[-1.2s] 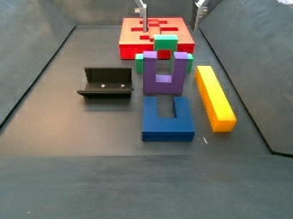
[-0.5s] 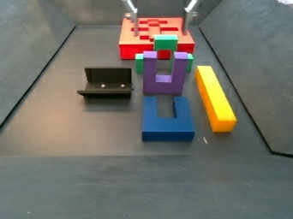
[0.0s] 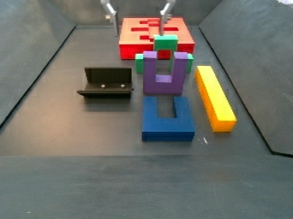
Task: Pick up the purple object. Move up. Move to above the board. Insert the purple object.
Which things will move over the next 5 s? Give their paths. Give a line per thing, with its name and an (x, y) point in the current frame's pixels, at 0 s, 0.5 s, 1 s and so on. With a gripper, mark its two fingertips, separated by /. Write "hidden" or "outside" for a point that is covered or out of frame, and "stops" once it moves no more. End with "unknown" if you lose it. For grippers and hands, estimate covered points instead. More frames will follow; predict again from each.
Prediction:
purple U-shaped block: (164, 74) (164, 74) (164, 74) (164, 74) (164, 74) (164, 74) (164, 73) (163, 72) (166, 71) (168, 67) (171, 44)
gripper: (117, 33)/(158, 34) (111, 44)/(149, 44) (118, 47)/(154, 46) (125, 52)/(160, 50) (128, 58)/(164, 56) (129, 67)/(163, 65) (129, 69)/(163, 67) (139, 69)/(154, 68) (142, 68)/(157, 67) (143, 68)/(158, 67) (141, 55)/(157, 54)

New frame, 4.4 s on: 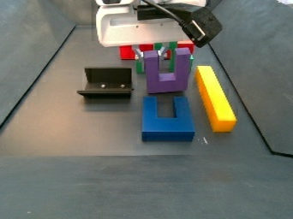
purple U-shaped block: (167, 72) (170, 49) (174, 25) (177, 2) hidden hidden hidden hidden hidden (149, 7) (152, 9)
gripper: (142, 69)/(158, 68) (141, 61)/(157, 61) (141, 20)/(160, 19) outside outside outside outside outside outside outside (137, 2)/(147, 3)

